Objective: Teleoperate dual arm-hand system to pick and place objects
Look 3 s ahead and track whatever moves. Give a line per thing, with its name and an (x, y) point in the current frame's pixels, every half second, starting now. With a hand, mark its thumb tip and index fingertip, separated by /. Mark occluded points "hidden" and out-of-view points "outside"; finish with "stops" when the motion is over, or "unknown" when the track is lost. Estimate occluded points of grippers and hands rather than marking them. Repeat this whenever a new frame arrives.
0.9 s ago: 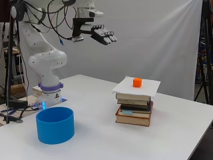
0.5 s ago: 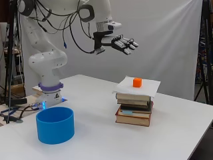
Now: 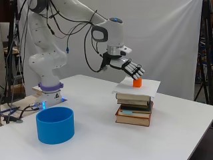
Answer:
orange cube: (137, 83) (132, 79) (129, 62) (100, 64) (71, 93) (65, 107) (56, 124)
white paper sheets: (137, 87) (132, 85) stops
five-fingered robot hand: (135, 76)/(144, 72) (131, 76)/(137, 74) (128, 57)/(133, 56) (99, 59)/(103, 58) (72, 89)/(75, 88) (72, 97)/(69, 100) (85, 85)/(75, 90)

